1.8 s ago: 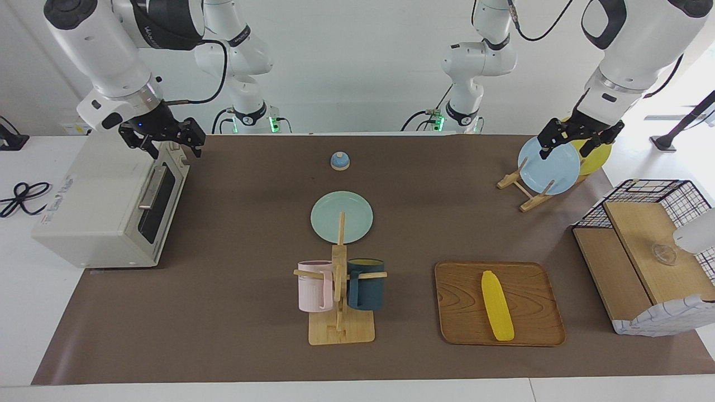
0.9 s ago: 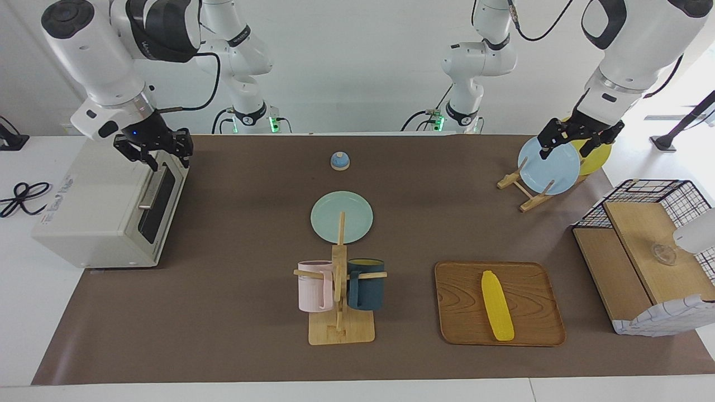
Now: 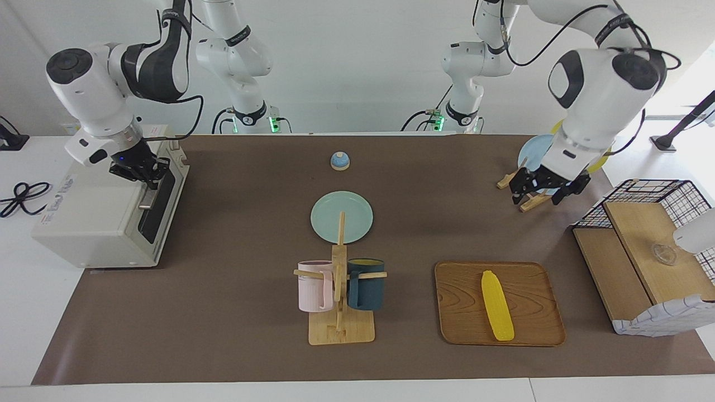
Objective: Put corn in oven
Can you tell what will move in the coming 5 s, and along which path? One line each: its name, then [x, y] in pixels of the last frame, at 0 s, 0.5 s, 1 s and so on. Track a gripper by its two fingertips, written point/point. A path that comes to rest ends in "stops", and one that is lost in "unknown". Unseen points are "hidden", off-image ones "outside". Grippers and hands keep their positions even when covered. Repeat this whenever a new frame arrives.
yellow corn cob: [497, 305] [497, 305] [497, 305] [496, 305] [491, 297] [455, 263] [381, 213] [350, 213] [347, 214] stops
oven door with glass window: [161, 204] [161, 204] [164, 204] [170, 205] [179, 207] [187, 212] [192, 216] [197, 220] stops
robot's left gripper: [520, 200]/[557, 199] [487, 273]/[521, 274] [486, 296]/[520, 297] [484, 305]/[516, 306] [483, 305]/[503, 305] [449, 258]/[470, 257] [365, 209]/[384, 209] [342, 213]/[359, 215] [338, 213]/[361, 215] [384, 209]/[415, 207] [490, 207]/[524, 203]
robot's right gripper: [161, 190]/[161, 190] [163, 192]/[163, 192] [173, 193]/[174, 193] [195, 199]/[196, 199] [217, 208]/[217, 208] [224, 215]/[224, 215] [228, 217]/[228, 217] [234, 219]/[234, 219] [234, 218]/[234, 218] [258, 205]/[267, 205] [323, 179]/[339, 180]

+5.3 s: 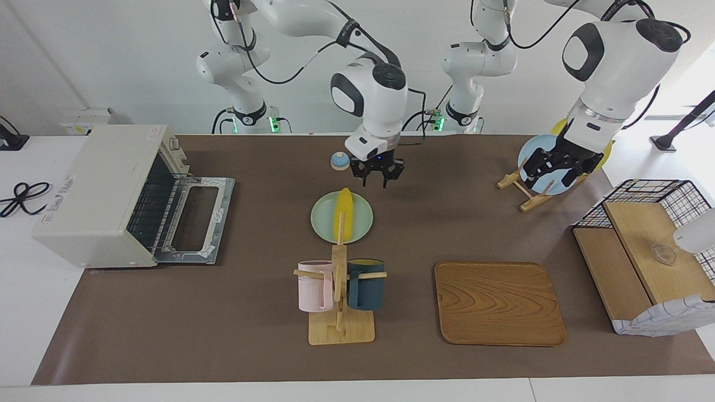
yellow corn cob: [342, 214] [342, 214] [342, 214] [342, 214] [325, 214] [279, 205] [225, 198] [175, 200] [156, 200] [150, 201] [146, 203]
pale green plate: [342, 217] [342, 217] [342, 217] [342, 217] [327, 215] [279, 204] [226, 197] [180, 197] [162, 198] [156, 199] [151, 201]
robot's left gripper: [530, 186]/[566, 183] [527, 161]/[563, 157] [535, 162]/[571, 158] [535, 166]/[571, 162] [536, 167]/[571, 163] [538, 165]/[574, 161] [538, 159]/[575, 155] [538, 161]/[574, 157] stops
robot's right gripper: [361, 181]/[380, 182] [381, 207]/[394, 207] [372, 209]/[384, 209] [365, 210]/[377, 210] [360, 208]/[361, 208] [329, 202]/[330, 202] [246, 191]/[246, 191] [213, 195]/[214, 195] [197, 197]/[198, 197] [185, 198]/[187, 198] [183, 199]/[190, 199]

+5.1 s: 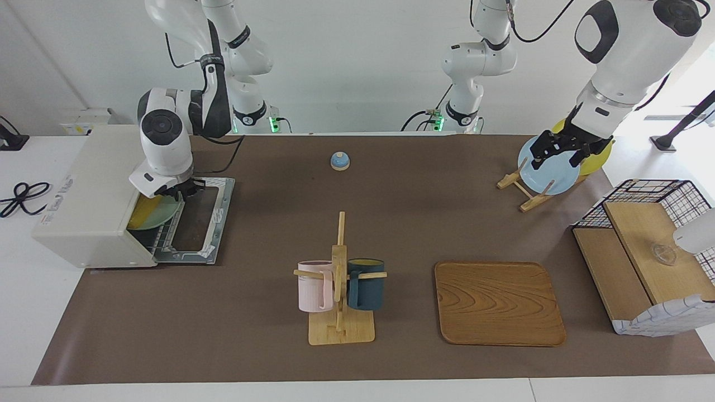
pale green plate: [151, 201] [153, 201] [153, 201] [153, 201] [153, 201] [151, 201] [141, 199] [131, 198] hidden hidden hidden
oven door with glass window: [197, 220] [197, 220] [197, 220] [197, 220] [197, 220] [195, 218] [185, 211] [172, 205] [161, 204] stops
robot's right gripper: [183, 199]/[190, 199] [208, 196]/[208, 196] [240, 195]/[240, 195] [243, 193]/[243, 193] [239, 191]/[239, 191] [239, 190]/[239, 190] [220, 184]/[221, 184] [198, 175]/[198, 175] [167, 167]/[167, 167] [160, 159]/[160, 159] [173, 152]/[176, 152]

